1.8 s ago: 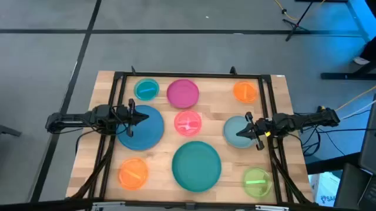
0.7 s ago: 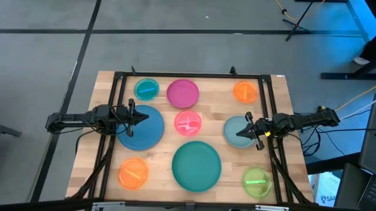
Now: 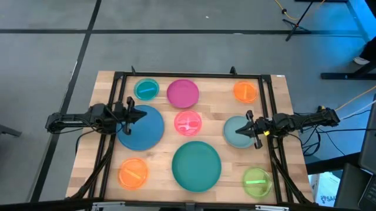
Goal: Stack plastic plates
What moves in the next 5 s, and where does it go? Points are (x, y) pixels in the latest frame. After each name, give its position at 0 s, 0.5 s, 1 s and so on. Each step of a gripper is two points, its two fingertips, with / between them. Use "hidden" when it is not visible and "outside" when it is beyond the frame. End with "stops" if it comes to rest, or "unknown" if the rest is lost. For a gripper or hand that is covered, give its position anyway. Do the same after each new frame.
large green plate: (196, 166) (196, 166) (196, 166) (196, 166) (196, 166) (196, 166) (196, 166) (196, 166) (192, 170) (190, 169) (173, 149)
robot's left gripper: (146, 113)/(146, 113) (149, 115)/(149, 115) (155, 121)/(155, 121) (165, 130)/(165, 130) (182, 147)/(182, 147) (187, 146)/(188, 153) (179, 143)/(182, 149) (179, 148)/(181, 152) (182, 148)/(182, 148) (182, 146)/(182, 146) (167, 131)/(168, 131)
robot's right gripper: (236, 132)/(236, 131) (236, 127)/(235, 126) (236, 121)/(236, 121) (233, 120)/(233, 119) (230, 124)/(230, 123) (228, 125)/(228, 124) (226, 131)/(226, 124) (226, 131)/(226, 124) (226, 129)/(226, 122) stops

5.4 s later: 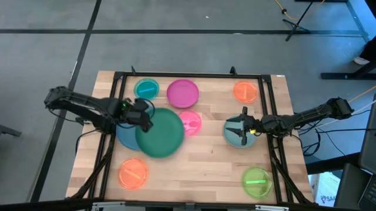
large green plate: (159, 132) (149, 121) (142, 121) (141, 125) stops
magenta plate: (183, 93) (183, 93) (183, 93) (183, 93) (183, 93) (183, 93) (183, 93) (184, 92) (182, 93) (178, 93) (172, 98)
robot's left gripper: (145, 113)/(145, 113) (134, 104)/(134, 104) (127, 104)/(128, 104) (124, 107)/(126, 109) (143, 105)/(146, 109) (168, 109)/(170, 113) (175, 110)/(175, 115) (174, 101)/(175, 105) (175, 103)/(176, 107) (176, 106)/(176, 108) (178, 110)/(178, 110)

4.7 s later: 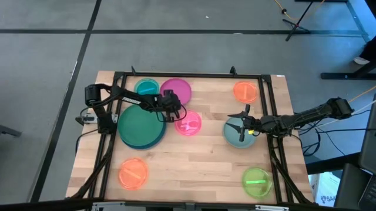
magenta plate: (176, 93) (170, 101) (150, 118) (139, 125) stops
pale grey-blue plate: (240, 131) (240, 131) (240, 131) (240, 131) (240, 131) (240, 131) (238, 132) (230, 135) (227, 136) stops
robot's left gripper: (176, 107)/(176, 107) (177, 113)/(177, 114) (153, 131)/(153, 131) (143, 138)/(143, 139) (149, 139)/(151, 144) (170, 139)/(171, 145) (171, 141)/(172, 147) (171, 141)/(172, 147) (175, 139)/(176, 144) (180, 142)/(181, 147) (183, 144)/(183, 149)
robot's right gripper: (226, 123)/(228, 116) (226, 123)/(228, 116) (226, 124)/(228, 117) (226, 124)/(228, 117) (227, 125)/(228, 118) (229, 130)/(230, 124) (225, 137)/(225, 131) (212, 139)/(212, 132) (222, 128)/(222, 121) (227, 123)/(228, 117) (225, 125)/(226, 121)

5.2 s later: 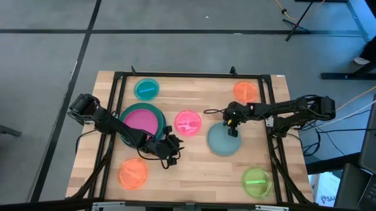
pale grey-blue plate: (224, 139) (216, 141) (214, 143) (213, 144) (212, 145) (210, 141) (201, 135) (179, 129) (151, 126) (141, 126) (140, 126)
robot's left gripper: (183, 142)/(184, 147) (188, 144)/(187, 149) (193, 147)/(192, 151) (197, 143)/(195, 149) (198, 145)/(196, 150) (197, 149)/(196, 150) (194, 152)/(193, 153) (175, 142)/(175, 142) (151, 141)/(151, 142) (144, 139)/(144, 140) (143, 138)/(144, 140)
robot's right gripper: (223, 124)/(224, 124) (215, 125)/(215, 125) (211, 126)/(211, 126) (208, 128)/(208, 128) (207, 127)/(207, 127) (206, 127)/(206, 125) (218, 118)/(217, 113) stops

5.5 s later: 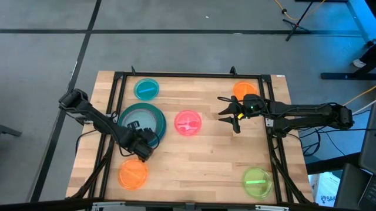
translucent pink plate: (188, 123) (188, 123) (188, 123) (188, 123) (188, 123) (188, 122) (187, 126) (180, 125) (166, 122) (151, 120) (142, 121)
robot's left gripper: (144, 137)/(146, 142) (160, 140)/(161, 146) (182, 145)/(181, 151) (188, 136)/(188, 141) (187, 133)/(187, 139) (187, 136)/(187, 137) (188, 138)/(188, 138) (182, 137)/(182, 137) (168, 133)/(168, 133) (155, 130)/(155, 130) (150, 130)/(150, 130)

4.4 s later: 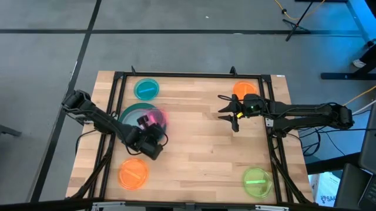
translucent pink plate: (153, 120) (143, 121) (141, 122) stops
small translucent teal plate: (146, 89) (146, 89) (146, 89) (146, 89) (146, 89) (146, 89) (147, 88) (147, 87) (148, 86) (152, 94) (155, 98)
robot's left gripper: (159, 130)/(159, 130) (151, 130)/(151, 130) (148, 130)/(148, 130) (147, 131)/(149, 134) (154, 106)/(158, 111) (157, 92)/(162, 96) (153, 92)/(157, 96) (154, 93)/(155, 94) (156, 94)/(156, 94) (159, 96)/(159, 96) (154, 120)/(155, 120)

